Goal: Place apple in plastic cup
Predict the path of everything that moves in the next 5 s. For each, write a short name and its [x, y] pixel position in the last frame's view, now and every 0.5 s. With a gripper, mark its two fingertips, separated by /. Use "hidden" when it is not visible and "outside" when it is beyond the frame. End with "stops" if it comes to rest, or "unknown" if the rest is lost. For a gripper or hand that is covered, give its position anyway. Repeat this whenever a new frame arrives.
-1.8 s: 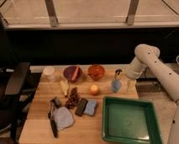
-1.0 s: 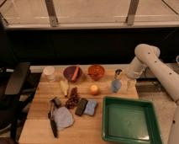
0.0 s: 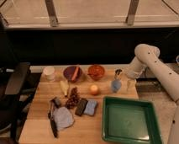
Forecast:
robot's right gripper: [127, 92]/[117, 80] [127, 92]/[117, 80] [121, 90]/[110, 79] [113, 90]/[102, 80] [97, 91]/[86, 82] [89, 92]/[78, 84] stops

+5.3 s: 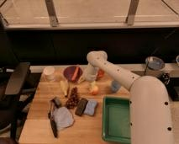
red-yellow apple: [94, 90] [94, 90] [94, 90] [94, 89] [93, 88] [93, 88] [93, 88] [96, 87] [103, 84] [112, 80] [115, 79]
robot's right gripper: [90, 92]/[79, 84] [90, 92]/[79, 84] [90, 92]/[79, 84] [91, 92]/[79, 84] [92, 90]/[80, 81] [94, 91]/[83, 83] [97, 93]/[87, 85] [94, 89]/[91, 87] [101, 85]/[101, 84] [114, 81]/[113, 80] [116, 84]/[112, 77]

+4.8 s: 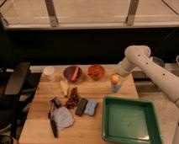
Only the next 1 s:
robot's right gripper: [116, 82]/[113, 78] [118, 87]/[111, 74] [118, 87]/[110, 74]

